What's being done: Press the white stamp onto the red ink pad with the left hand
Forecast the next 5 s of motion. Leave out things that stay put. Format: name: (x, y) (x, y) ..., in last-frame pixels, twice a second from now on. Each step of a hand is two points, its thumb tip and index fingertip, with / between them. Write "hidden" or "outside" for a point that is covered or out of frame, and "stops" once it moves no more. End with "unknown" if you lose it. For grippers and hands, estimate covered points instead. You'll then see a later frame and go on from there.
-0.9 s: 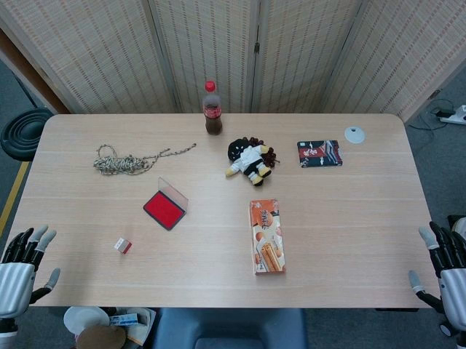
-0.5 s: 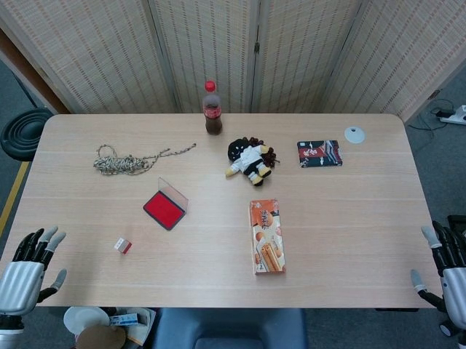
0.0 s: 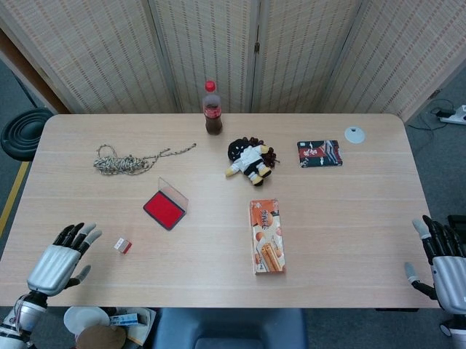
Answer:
small white and red stamp: (123, 246) (123, 246) (123, 246) (123, 246) (123, 246) (123, 247) (121, 249) (121, 248) (121, 240) (133, 229) (149, 218)
left robot hand: (89, 267)/(100, 232) (106, 259)/(123, 230) (112, 257)/(127, 230) (115, 256)/(128, 232) (116, 255)/(126, 233) (116, 254)/(125, 235) (115, 254)/(123, 238) (114, 254)/(122, 239) (115, 247)/(123, 232) (128, 235)/(135, 221) (144, 224)/(152, 211)
right robot hand: (407, 263)/(415, 220) (405, 260)/(412, 218) (404, 261)/(411, 218) (404, 261)/(410, 218) (404, 261)/(411, 218) (405, 261)/(412, 218) (404, 262)/(411, 219) (404, 262)/(411, 220) (408, 260)/(416, 217) (413, 257)/(422, 214) (420, 253)/(431, 210)

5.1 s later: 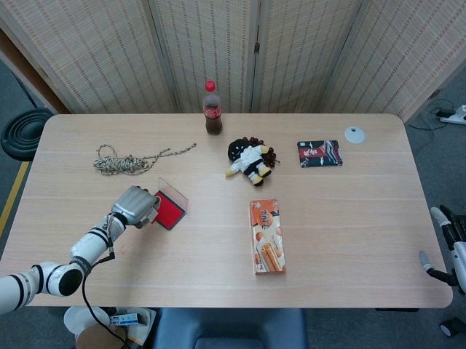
small white and red stamp: (152, 216) (167, 212) (170, 211) (169, 212) (162, 215) (135, 223) (136, 225) (138, 227) stops
left robot hand: (148, 222)/(155, 209) (162, 217)/(170, 205) (165, 217)/(173, 204) (165, 219)/(173, 206) (158, 222)/(167, 209) (130, 230)/(138, 217) (132, 232)/(138, 218) (133, 234)/(140, 220) (134, 234)/(142, 218) (135, 235)/(147, 213) (118, 231)/(128, 201)
right robot hand: (422, 252)/(432, 209) (429, 254)/(441, 209) (435, 255)/(449, 211) (435, 255)/(449, 211) (432, 255)/(444, 211) (421, 259)/(430, 214) stops

